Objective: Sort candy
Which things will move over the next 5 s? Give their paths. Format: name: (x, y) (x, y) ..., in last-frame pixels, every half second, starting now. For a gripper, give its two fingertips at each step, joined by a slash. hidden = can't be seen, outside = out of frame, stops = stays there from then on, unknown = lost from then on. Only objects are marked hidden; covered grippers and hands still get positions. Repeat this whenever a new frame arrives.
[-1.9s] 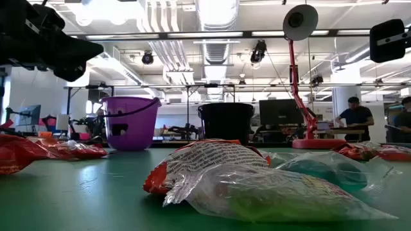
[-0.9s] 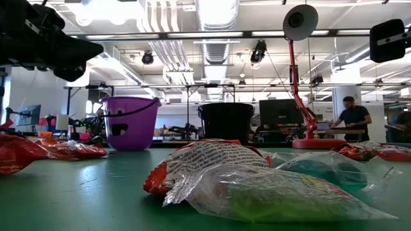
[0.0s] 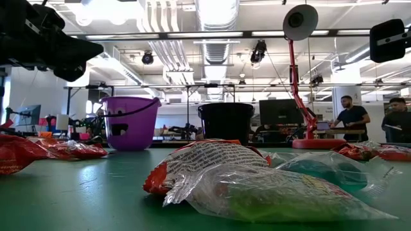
robot's left gripper: (102, 50)/(102, 50) (102, 50)/(102, 50) (102, 50)/(102, 50) (102, 50)/(102, 50) (102, 50)/(102, 50) (101, 22)/(101, 22) (98, 12)/(98, 12) (98, 11)/(98, 11) (103, 24)/(103, 24) (104, 28)/(104, 27) (104, 32)/(104, 32)
robot's right gripper: outside outside outside outside (335, 27)/(335, 27) stops

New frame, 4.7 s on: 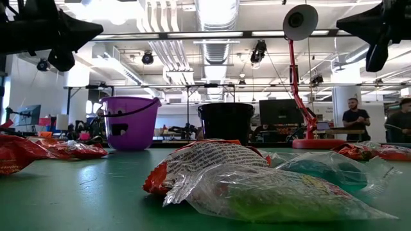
robot's left gripper: (104, 28)/(104, 28) (105, 34)/(105, 34) (105, 34)/(105, 34) (111, 20)/(112, 14) (115, 4)/outside (108, 34)/(108, 31) (99, 65)/(100, 61) (85, 76)/(87, 68) (87, 101)/(91, 96) (82, 130)/(89, 128) (78, 157)/(86, 159)
robot's right gripper: (333, 27)/(333, 27) (333, 27)/(333, 27) (333, 25)/(332, 25) (334, 9)/(332, 17) outside/(334, 3) outside outside outside outside stops

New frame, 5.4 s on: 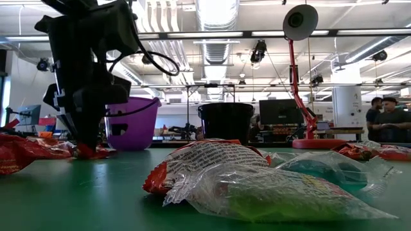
red candy packet: (92, 152) (101, 128) (153, 97) (200, 73) (217, 78) hidden hidden hidden hidden hidden hidden
robot's left gripper: (87, 154)/(87, 154) (99, 125)/(99, 125) (173, 71)/(173, 71) (196, 74)/(196, 74) (214, 82)/(214, 82) (205, 79)/(207, 77) (168, 49)/(169, 47) (135, 35)/(135, 31) (114, 42)/(113, 38) (107, 43)/(106, 40) (107, 43)/(106, 40)
robot's right gripper: outside outside outside outside outside outside outside outside (274, 26)/(284, 35) (295, 49)/(307, 49) (308, 62)/(321, 61)

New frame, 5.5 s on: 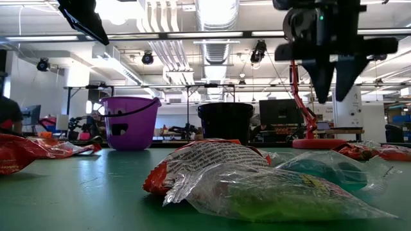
red-orange candy packet: (354, 152) (354, 152) (354, 152) (354, 152) (340, 139) hidden hidden hidden hidden hidden hidden
robot's right gripper: (327, 105)/(341, 103) (337, 137)/(353, 135) (339, 151)/(355, 149) (338, 157)/(347, 157) (327, 142)/(327, 142) (331, 61)/(332, 61) outside outside outside outside (354, 15)/(368, 21)

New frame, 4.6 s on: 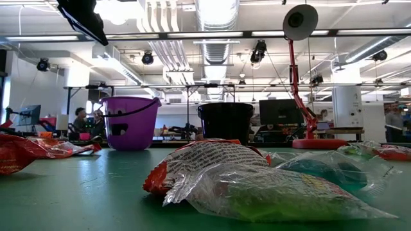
robot's left gripper: (106, 44)/(104, 40) (108, 50)/(107, 46) (122, 44)/(121, 38) (145, 48)/(144, 40) (193, 33)/(198, 24) (243, 45)/(250, 34) (285, 101)/(294, 97) (292, 105)/(301, 100) (300, 148)/(311, 147) (286, 176)/(296, 178) (297, 177)/(298, 178)
robot's right gripper: outside (339, 16)/(353, 22) (314, 23)/(324, 26) (313, 23)/(320, 26) (315, 23)/(321, 24) stops

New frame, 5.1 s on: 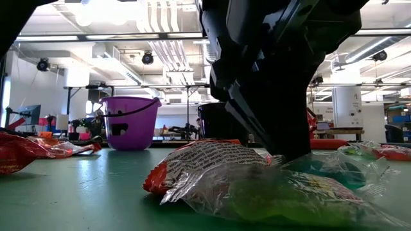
teal candy in clear wrapper: (301, 169) (269, 88) (227, 52) (184, 32) (162, 43) (153, 53) (149, 56) (144, 59) (138, 67) (131, 75) (125, 84)
robot's left gripper: (297, 176)/(298, 176) (262, 78)/(262, 78) (212, 39)/(212, 39) (179, 33)/(179, 33) (158, 42)/(158, 42) (151, 53)/(151, 53) (145, 54)/(145, 54) (141, 56)/(141, 56) (136, 62)/(136, 62) (128, 64)/(128, 64) (123, 78)/(123, 78)
robot's right gripper: (317, 22)/(321, 23) (320, 18)/(325, 19) (324, 13)/(328, 15) (319, 15)/(324, 16) (315, 33)/(323, 33) (316, 56)/(324, 55) (319, 61)/(328, 58) (323, 63)/(331, 60) (322, 64)/(330, 61) (322, 63)/(330, 60) (312, 47)/(320, 44)

